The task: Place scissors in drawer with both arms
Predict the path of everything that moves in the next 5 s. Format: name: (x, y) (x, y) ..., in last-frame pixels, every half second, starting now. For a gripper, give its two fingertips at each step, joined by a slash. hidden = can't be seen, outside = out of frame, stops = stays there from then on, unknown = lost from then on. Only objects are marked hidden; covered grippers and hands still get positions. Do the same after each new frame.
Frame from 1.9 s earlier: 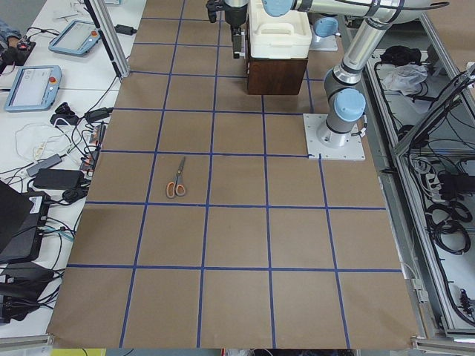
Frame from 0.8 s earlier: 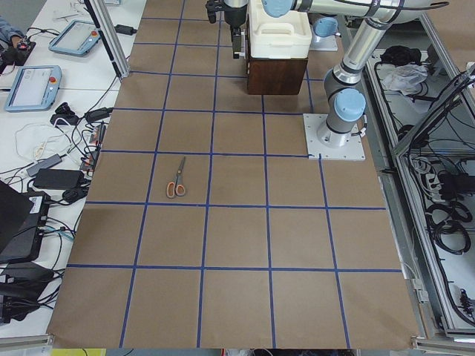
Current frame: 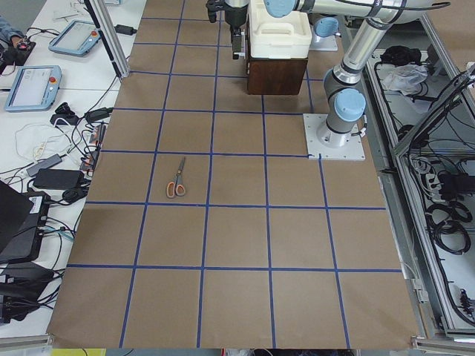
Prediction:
robot's left gripper: (235, 60)/(233, 45) (222, 70)/(224, 55) (209, 102)/(213, 86) (200, 137)/(211, 121) (182, 155)/(201, 146) (167, 161)/(189, 163) (165, 169)/(185, 172) (167, 175)/(187, 178) (169, 174)/(190, 175) stops
robot's right gripper: outside outside (214, 7)/(229, 2) (214, 22)/(230, 16) (215, 32)/(232, 27) (216, 40)/(233, 34) (219, 44)/(236, 38) (221, 47)/(237, 40) (222, 47)/(239, 41) stops

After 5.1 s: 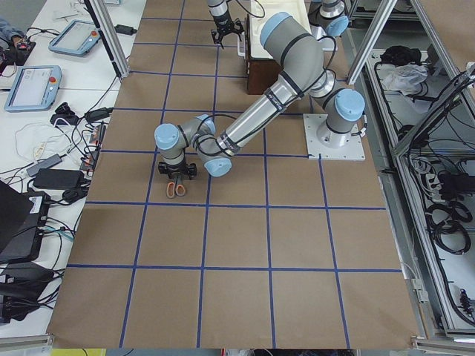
orange-handled scissors: (177, 180) (177, 180) (177, 178) (176, 175) (176, 172) (180, 147) (185, 119) (200, 84) (216, 54) (220, 52) (224, 50)
wooden drawer with white handle: (260, 48) (260, 48) (260, 48) (260, 48) (260, 48) (260, 48) (260, 48) (258, 48) (255, 48) (252, 48) (249, 48)
robot's left gripper: (172, 176)/(190, 177) (175, 177)/(187, 178) (176, 177)/(186, 178) (176, 177)/(184, 177) (174, 170)/(182, 170) (175, 150)/(184, 151) (181, 114)/(190, 114) (197, 80)/(205, 80) (212, 53)/(221, 53) (218, 50)/(226, 49) (219, 50)/(227, 49)
robot's right gripper: (226, 49)/(241, 42) (226, 50)/(241, 42) (226, 51)/(241, 43) (226, 51)/(242, 44) (228, 52)/(243, 45) (228, 53)/(243, 45) (226, 53)/(242, 45) (223, 53)/(239, 45) (220, 52)/(235, 45) (217, 53)/(233, 46) (214, 53)/(230, 46)

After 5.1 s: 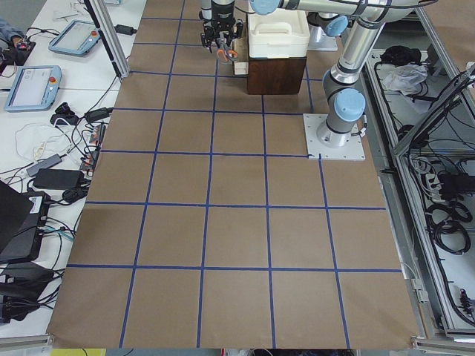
wooden drawer with white handle: (249, 48) (247, 48) (244, 48) (243, 48) (242, 48) (240, 48) (239, 48) (237, 48) (235, 48) stops
robot's right gripper: (214, 53)/(229, 47) (211, 54)/(227, 48) (208, 52)/(224, 46) (207, 52)/(223, 46) (206, 51)/(222, 45) (205, 52)/(220, 46) (203, 52)/(218, 46) (202, 51)/(217, 45) stops

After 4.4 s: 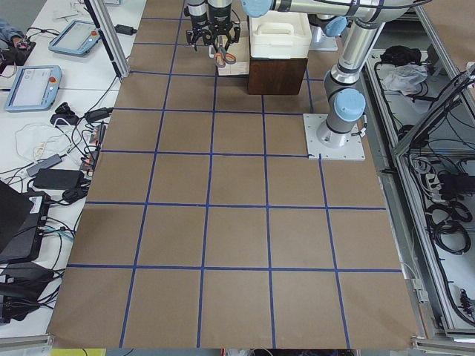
orange-handled scissors: (223, 52) (222, 52) (222, 52) (222, 52) (222, 52) (222, 52) (222, 47) (222, 43) (224, 41) (226, 40) (230, 41)
robot's left gripper: (217, 54)/(226, 53) (217, 54)/(226, 53) (217, 54)/(226, 53) (217, 54)/(225, 53) (217, 54)/(225, 53) (217, 54)/(225, 53) (217, 50)/(226, 49) (218, 42)/(226, 42) (219, 39)/(226, 38) (222, 40)/(229, 39) (227, 42)/(233, 41)
robot's right gripper: (198, 51)/(214, 45) (198, 52)/(214, 46) (197, 52)/(213, 46) (197, 50)/(213, 44) (199, 37)/(215, 31) (198, 8)/(211, 0) outside outside outside outside outside

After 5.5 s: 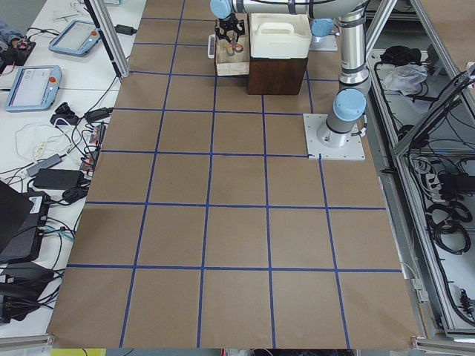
robot's left gripper: (231, 44)/(238, 43) (232, 44)/(239, 43) (233, 44)/(240, 43) (228, 42)/(245, 38) (222, 31)/(241, 28) (208, 26)/(227, 22) (213, 35)/(222, 27) (215, 46)/(218, 32) (221, 50)/(224, 35) (219, 50)/(220, 35) (223, 51)/(223, 35)

